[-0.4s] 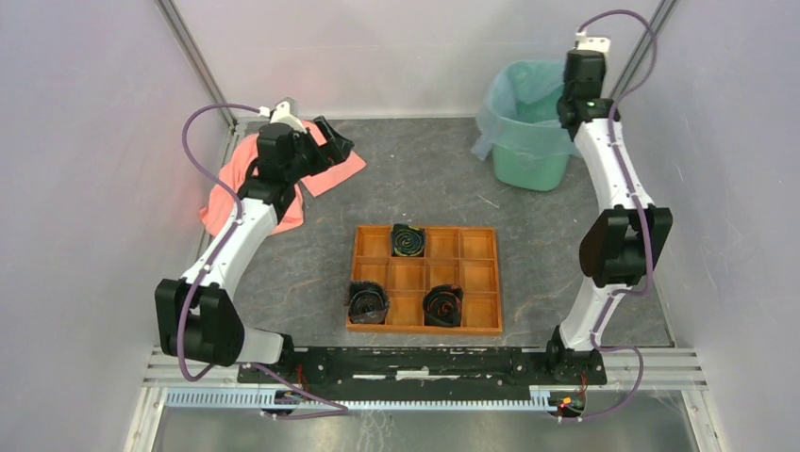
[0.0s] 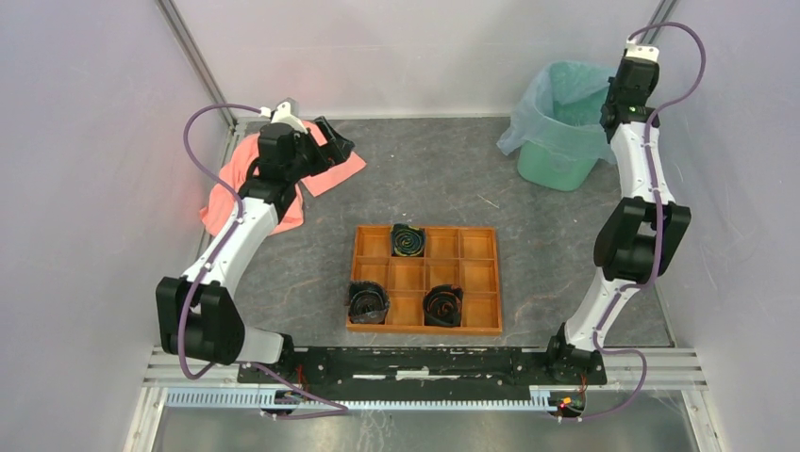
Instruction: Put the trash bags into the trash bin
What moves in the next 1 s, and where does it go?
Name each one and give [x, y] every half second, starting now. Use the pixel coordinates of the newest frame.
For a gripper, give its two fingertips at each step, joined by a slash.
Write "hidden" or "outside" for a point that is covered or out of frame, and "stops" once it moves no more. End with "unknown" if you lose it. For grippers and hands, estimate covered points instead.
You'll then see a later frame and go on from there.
robot's left gripper: [325, 155]/[352, 144] [338, 158]/[365, 149] [357, 153]/[386, 152]
robot's right gripper: [620, 109]/[625, 110] [594, 104]/[638, 108] [482, 181]/[515, 168]

